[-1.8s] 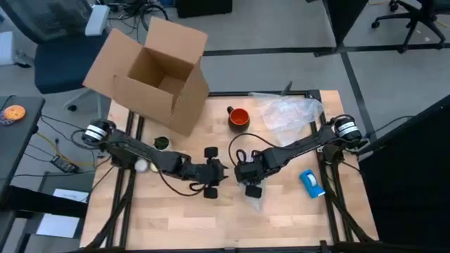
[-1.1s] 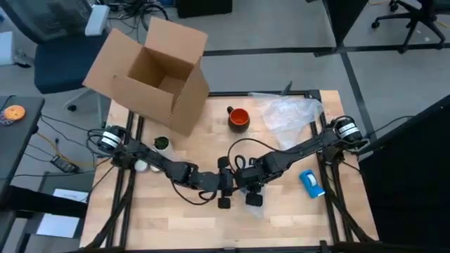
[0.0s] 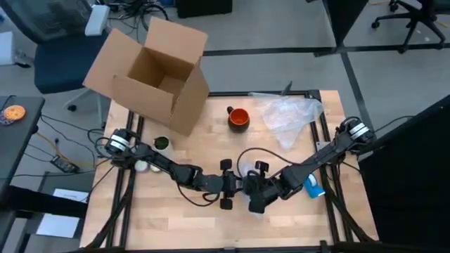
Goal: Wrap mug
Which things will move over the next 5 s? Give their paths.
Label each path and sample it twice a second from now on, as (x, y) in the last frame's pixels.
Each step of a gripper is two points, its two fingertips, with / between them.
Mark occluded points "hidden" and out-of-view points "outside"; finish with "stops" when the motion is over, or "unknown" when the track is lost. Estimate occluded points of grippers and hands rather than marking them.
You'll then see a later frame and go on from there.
left gripper: (248, 178)/(248, 187) (243, 176)/(243, 186) (237, 172)/(237, 181) (229, 168)/(229, 177) (219, 165)/(219, 174) (212, 166)/(212, 175) stops
right gripper: (247, 178)/(246, 186) (245, 177)/(244, 186) (245, 177)/(244, 186) (244, 178)/(244, 186) (244, 179)/(244, 188) (245, 179)/(244, 187) (245, 180)/(245, 188) (247, 179)/(247, 188) (248, 179)/(248, 187) (250, 179)/(250, 188) (258, 180)/(259, 188)

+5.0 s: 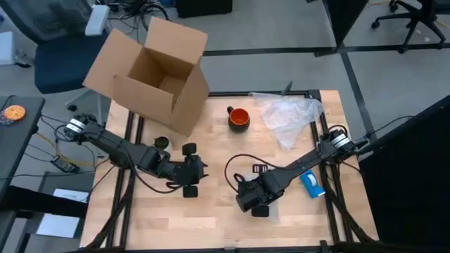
bubble-wrapped mug: (258, 192) (258, 192) (257, 191) (253, 186) (249, 182) (249, 183) stops
left gripper: (209, 166)/(209, 175) (209, 166)/(209, 175) (207, 165)/(207, 174) (202, 164)/(202, 173) stops
right gripper: (258, 180)/(259, 188) (259, 178)/(259, 186) (257, 178)/(257, 187) (251, 173)/(252, 181) (247, 168)/(248, 176) (247, 169)/(248, 178) (247, 171)/(248, 179) stops

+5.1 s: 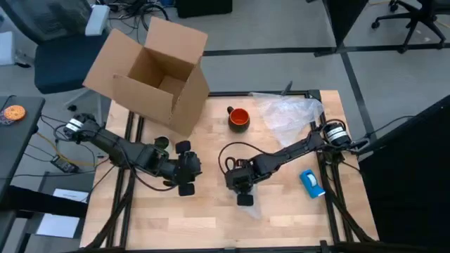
bubble-wrapped mug: (247, 186) (250, 183) (250, 181) (250, 178) (250, 177) (250, 176) (251, 176) stops
right gripper: (245, 173)/(247, 181) (250, 169)/(251, 177) (251, 168)/(253, 176) (252, 169)/(254, 178) (251, 166)/(252, 175) (251, 165)/(252, 174) (253, 166)/(254, 174) (252, 166)/(253, 174) (250, 164)/(252, 172) (252, 164)/(253, 173) (252, 167)/(254, 175)

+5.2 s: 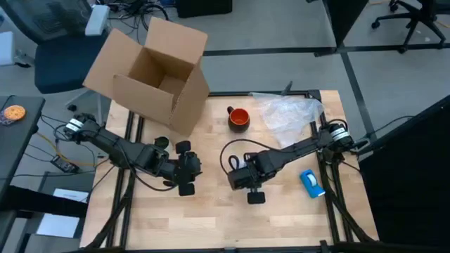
left gripper: (201, 163)/(202, 172) (201, 163)/(202, 172) (201, 163)/(203, 172) (202, 162)/(203, 171) (201, 162)/(202, 171) (208, 163)/(210, 173) (224, 164)/(226, 173) (227, 162)/(229, 171) (228, 161)/(229, 170) (228, 168)/(229, 177) (209, 168)/(211, 179)
right gripper: (252, 168)/(255, 176) (252, 167)/(255, 176) (252, 163)/(254, 172) (251, 160)/(253, 168) (247, 160)/(249, 169) (247, 159)/(249, 167) (250, 160)/(252, 168) (251, 161)/(252, 169) (249, 163)/(250, 171) (251, 161)/(252, 170) (253, 163)/(254, 172)

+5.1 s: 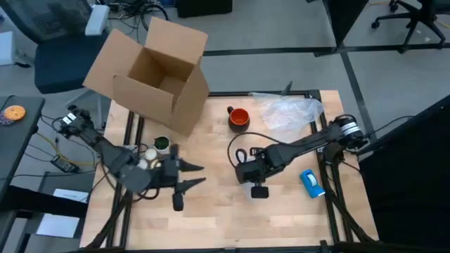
left gripper: (205, 168)/(206, 179) (198, 162)/(202, 172) (195, 166)/(198, 176) (192, 169)/(195, 180) (188, 172)/(191, 183) (181, 165)/(184, 176) (158, 119)/(164, 129) (143, 87)/(151, 95) (137, 70)/(145, 77) (145, 73)/(152, 80) (153, 76)/(160, 83)
right gripper: (253, 164)/(255, 172) (249, 162)/(250, 171) (251, 164)/(253, 173) (252, 165)/(254, 173) (250, 163)/(251, 172) (248, 163)/(249, 171) (247, 165)/(249, 173) (245, 167)/(247, 175) (243, 168)/(246, 177) (244, 170)/(247, 179) (244, 172)/(248, 180)

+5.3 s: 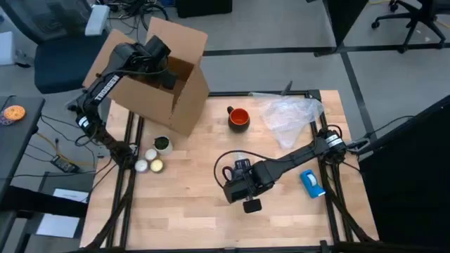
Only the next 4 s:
bubble-wrapped mug: (244, 176) (244, 176) (244, 176) (244, 176) (247, 177) (248, 179) (240, 173) (220, 137) (202, 118)
open cardboard box: (155, 82) (158, 85) (160, 88) (174, 93) (190, 99) (195, 100) (200, 104) (203, 113) (204, 116)
left gripper: (157, 78)/(165, 85) (162, 90)/(167, 95) (167, 101)/(170, 105) (172, 113)/(174, 116) (173, 121)/(175, 124) (173, 123)/(176, 126) (175, 132)/(177, 135) (177, 141)/(179, 144) (174, 143)/(176, 146)
right gripper: (245, 174)/(248, 181) (245, 174)/(248, 181) (245, 174)/(248, 181) (245, 174)/(248, 181) (247, 175)/(251, 183) (248, 178)/(252, 186) (241, 172)/(244, 180) (221, 139)/(222, 147) (202, 119)/(203, 126)

